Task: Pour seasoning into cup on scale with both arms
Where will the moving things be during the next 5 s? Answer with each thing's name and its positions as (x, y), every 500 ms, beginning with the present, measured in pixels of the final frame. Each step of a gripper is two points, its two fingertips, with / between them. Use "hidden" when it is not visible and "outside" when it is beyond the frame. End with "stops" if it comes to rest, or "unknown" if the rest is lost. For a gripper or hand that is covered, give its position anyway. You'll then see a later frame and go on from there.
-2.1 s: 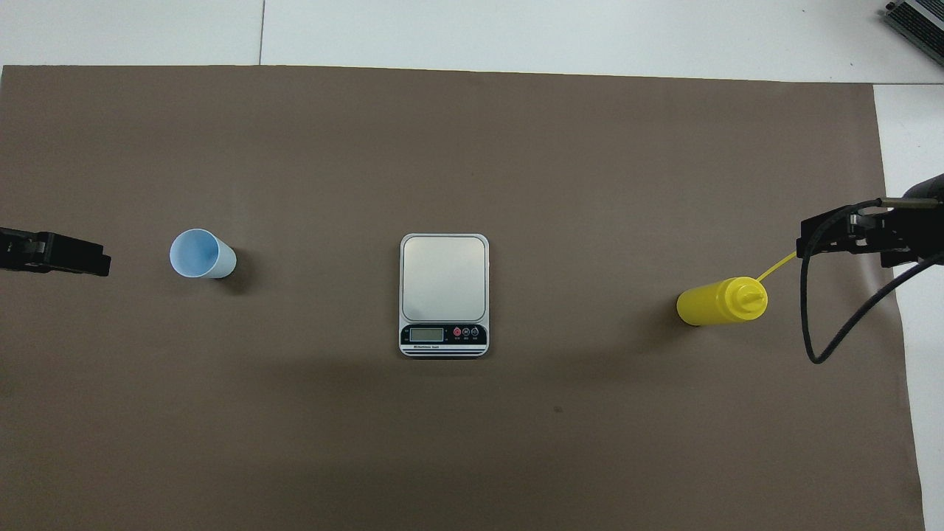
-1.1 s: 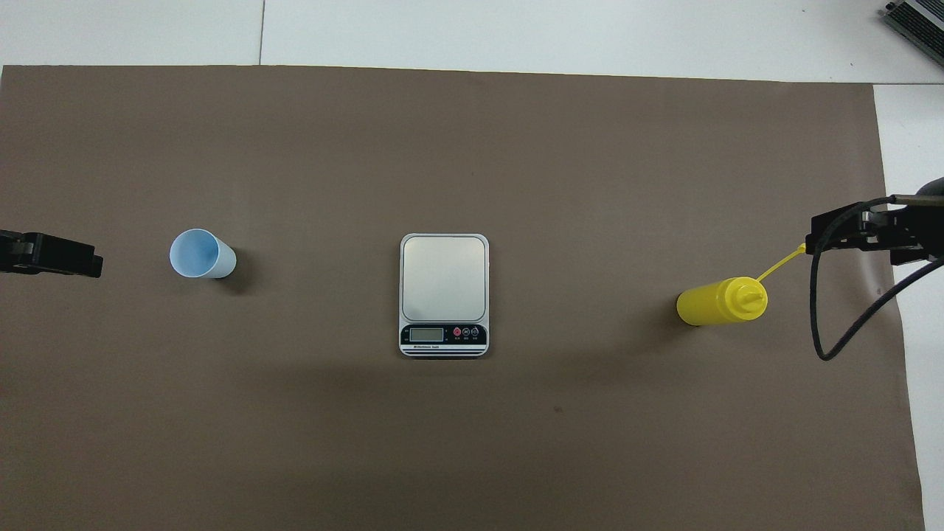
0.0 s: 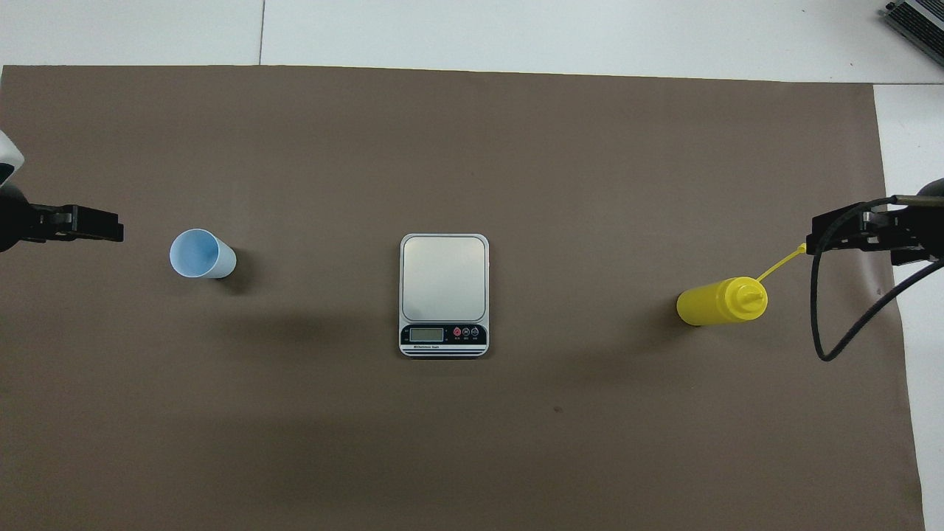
blue plastic cup: (204, 255) (204, 255) (204, 255) (204, 255) (199, 257) (215, 241) (271, 233) (328, 235) (423, 247) (445, 265) (443, 267)
robot's left gripper: (107, 234)/(31, 235) (153, 228)/(90, 235) (178, 240)/(121, 253) (190, 252)/(140, 264) (177, 261)/(172, 263) (168, 245)/(166, 246) (275, 241)/(273, 241) (377, 246)/(374, 247) (420, 262)/(417, 263) (425, 271)/(423, 272) (423, 273)/(421, 273)
robot's right gripper: (894, 254)/(812, 244) (894, 254)/(812, 244) (894, 254)/(812, 244) (894, 254)/(812, 244) (894, 254)/(812, 244) (895, 254)/(813, 244) (900, 258)/(819, 247) (905, 261)/(824, 249) (903, 255)/(822, 244) (908, 260)/(828, 251) (908, 259)/(830, 256)

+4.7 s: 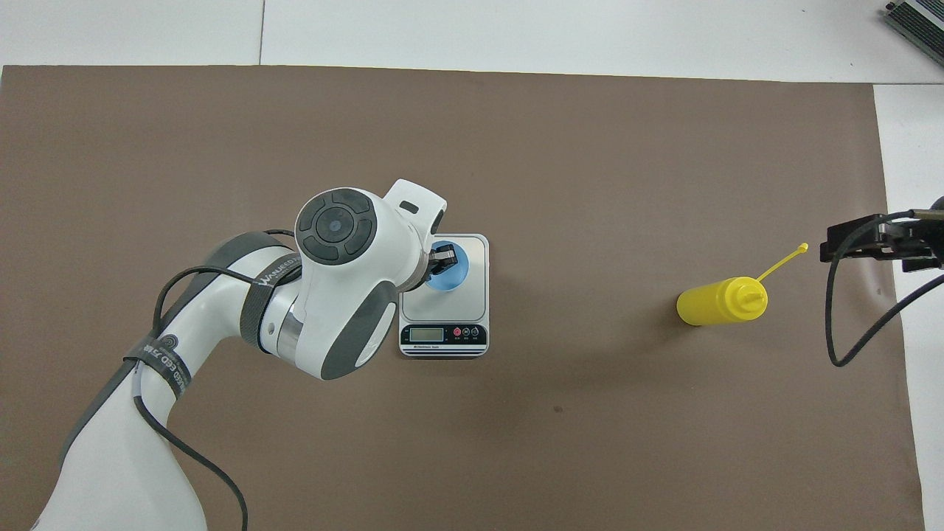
yellow squeeze bottle: (721, 301) (721, 301) (721, 301) (721, 301) (721, 301) (721, 301) (721, 301) (721, 301) (721, 300) (723, 294) (716, 276)
robot's left gripper: (425, 272)/(423, 273) (423, 273)/(420, 274) (433, 269)/(405, 278) (409, 239)/(351, 255) (343, 225)/(280, 234) (232, 239)/(160, 234) (189, 243)/(116, 235) (133, 226)/(53, 222) (127, 232)/(46, 227) (117, 241)/(33, 236) (104, 248)/(16, 244)
robot's right gripper: (906, 260)/(827, 252) (909, 260)/(831, 260) (907, 286)/(842, 303) (887, 290)/(841, 322) (859, 291)/(825, 328) (825, 293)/(798, 335) (782, 294)/(761, 339) (737, 286)/(719, 330) (720, 274)/(701, 319) (714, 274)/(701, 305) (710, 249)/(698, 275)

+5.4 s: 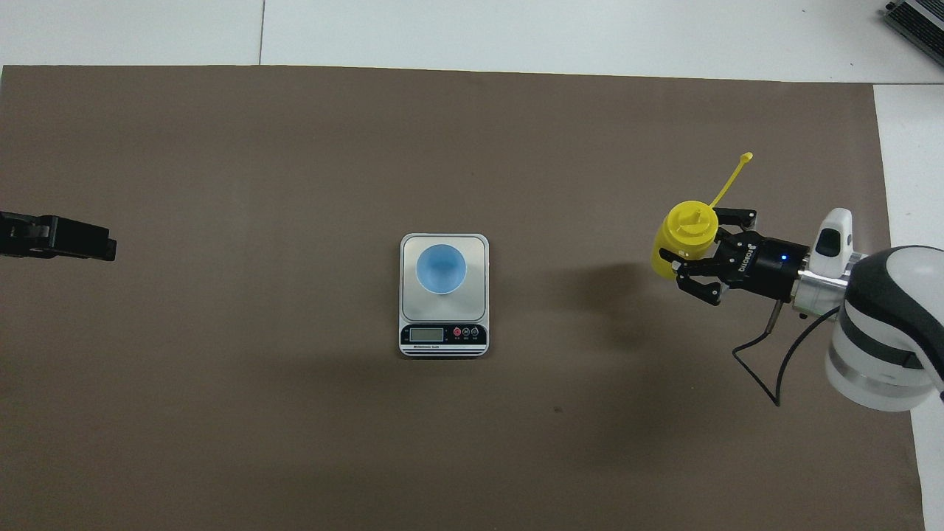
yellow squeeze bottle: (684, 239) (611, 233) (564, 235) (548, 237) (543, 236) (546, 229) (539, 232) (526, 242) (522, 243) (523, 237) (533, 237)
robot's left gripper: (104, 248)/(17, 246) (103, 252)/(16, 249) (96, 256)/(6, 253) stops
robot's right gripper: (677, 227)/(664, 252) (608, 219)/(594, 245) (575, 218)/(561, 246) (558, 227)/(547, 256) (544, 219)/(541, 249) (547, 207)/(550, 236) (541, 214)/(548, 242) (523, 225)/(532, 251) (525, 223)/(534, 249) (525, 216)/(530, 243) (540, 212)/(538, 241)

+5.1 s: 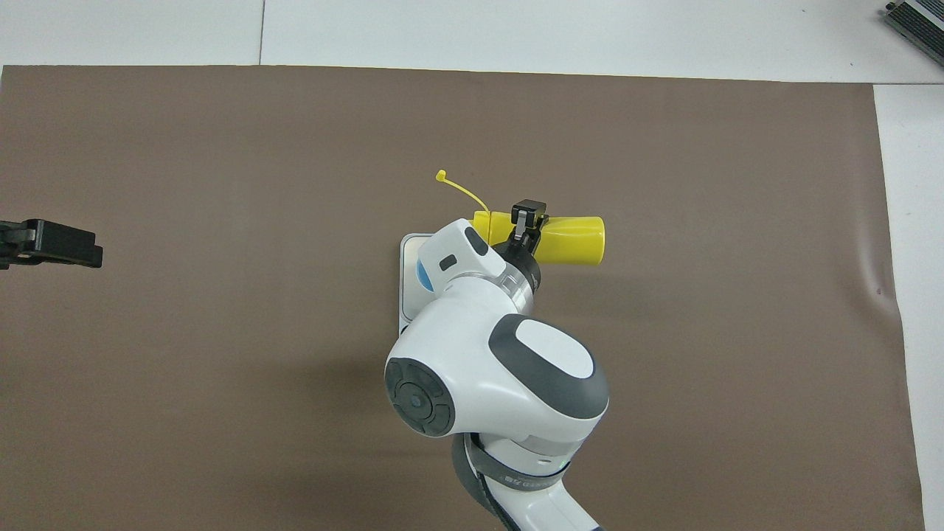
yellow squeeze bottle: (535, 237) (601, 232) (677, 223) (706, 230) (710, 247) (700, 262) stops
robot's right gripper: (541, 214)/(538, 243) (602, 213)/(587, 244) (677, 207)/(659, 237) (705, 222)/(691, 250) (705, 236)/(693, 263) (687, 247)/(675, 272) (703, 235)/(679, 285) (745, 252)/(724, 302) (785, 271)/(768, 322) (828, 260)/(800, 310) (852, 253)/(797, 287)

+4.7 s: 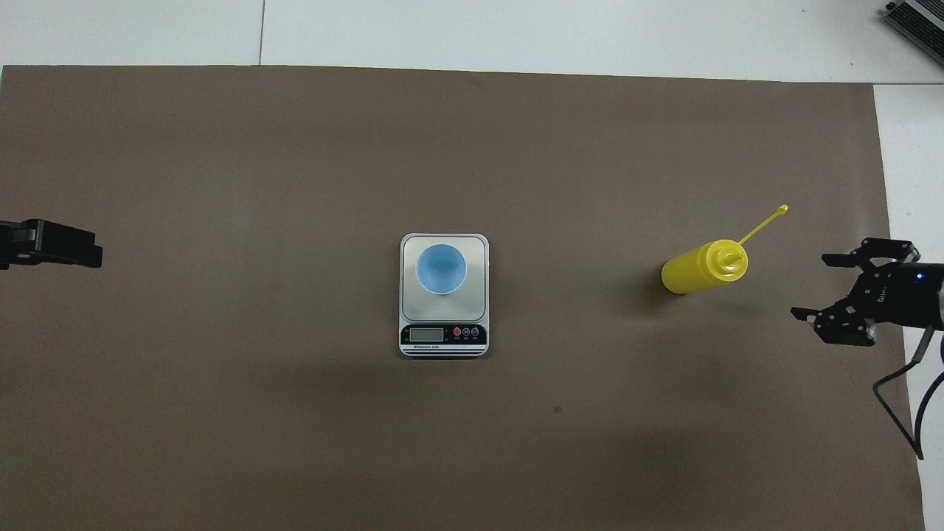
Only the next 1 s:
robot's right gripper: (837, 258)/(800, 303) (867, 253)/(799, 270) (904, 257)/(815, 245)

